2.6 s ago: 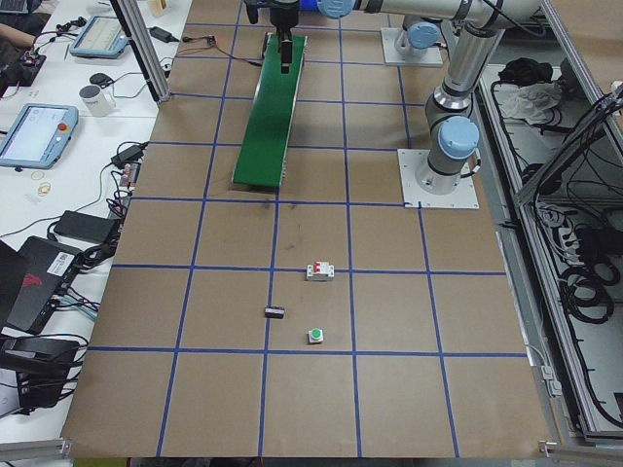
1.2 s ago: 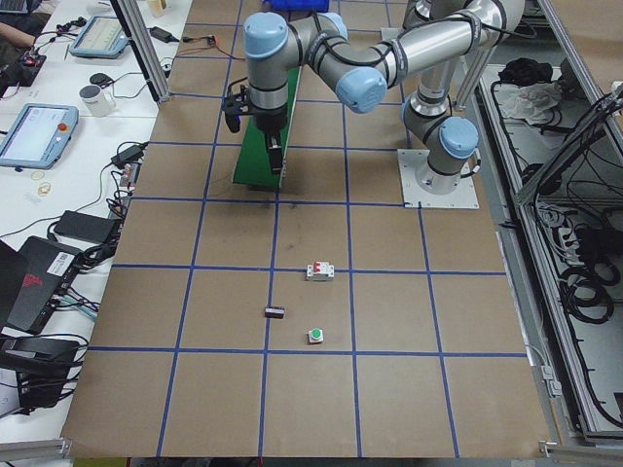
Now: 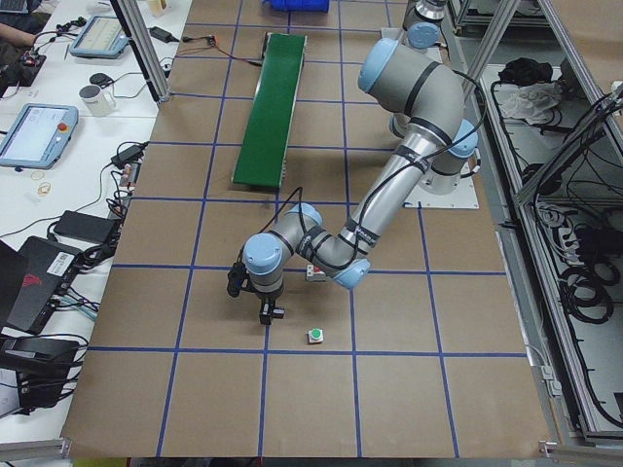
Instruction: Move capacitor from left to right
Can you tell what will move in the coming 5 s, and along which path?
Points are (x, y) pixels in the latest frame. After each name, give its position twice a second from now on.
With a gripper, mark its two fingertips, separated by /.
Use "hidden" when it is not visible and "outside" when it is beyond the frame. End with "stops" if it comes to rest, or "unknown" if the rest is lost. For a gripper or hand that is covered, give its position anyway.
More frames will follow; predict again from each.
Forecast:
dark cylindrical capacitor: (274, 312) (274, 312) (274, 312) (274, 312) (272, 292) (263, 227) (259, 184) (255, 160) (254, 161) (256, 158) (258, 154)
robot's left gripper: (270, 316)/(275, 287) (267, 319)/(274, 293) (269, 318)/(274, 297) (271, 317)/(275, 301) (273, 308)/(275, 298) (263, 234)/(265, 224) (250, 175)/(252, 167) (256, 165)/(257, 157) (252, 165)/(254, 158) (255, 163)/(257, 155) (255, 155)/(257, 140)

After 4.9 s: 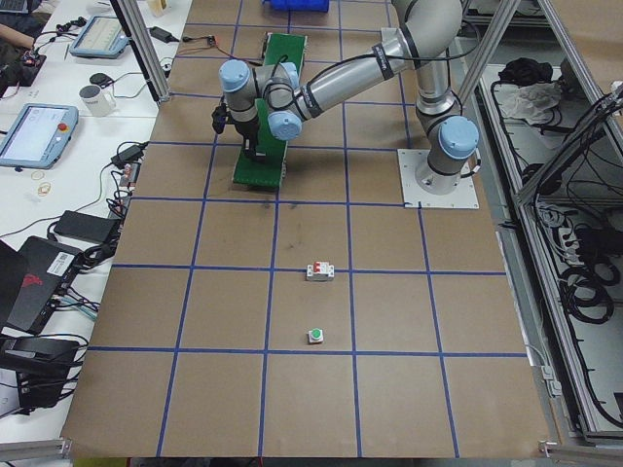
dark cylindrical capacitor: (258, 156) (260, 146) (261, 137) (264, 128) (266, 120) (268, 111) (270, 103) (271, 95) (273, 87) (275, 80) (277, 73)
robot's left gripper: (256, 159)/(257, 147) (264, 132)/(265, 112) (287, 86)/(287, 67) (293, 71)/(293, 51) stops
robot's right gripper: outside outside (286, 16)/(285, 6) (281, 39)/(278, 34) (283, 38)/(280, 33) (284, 38)/(282, 33) (285, 42)/(283, 38) (282, 43)/(283, 41) stops

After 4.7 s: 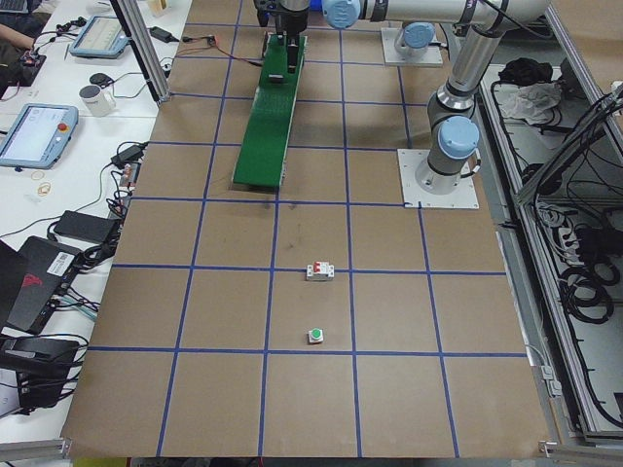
dark cylindrical capacitor: (275, 78) (277, 71) (279, 64) (280, 57) (282, 51) (282, 48) hidden hidden hidden hidden hidden
robot's right gripper: (281, 45)/(281, 43) (281, 46)/(281, 43) (281, 46)/(281, 43) (281, 46)/(281, 43) (281, 46)/(282, 43) (282, 47)/(283, 43) (283, 48)/(283, 46) (277, 37)/(277, 35) outside outside outside

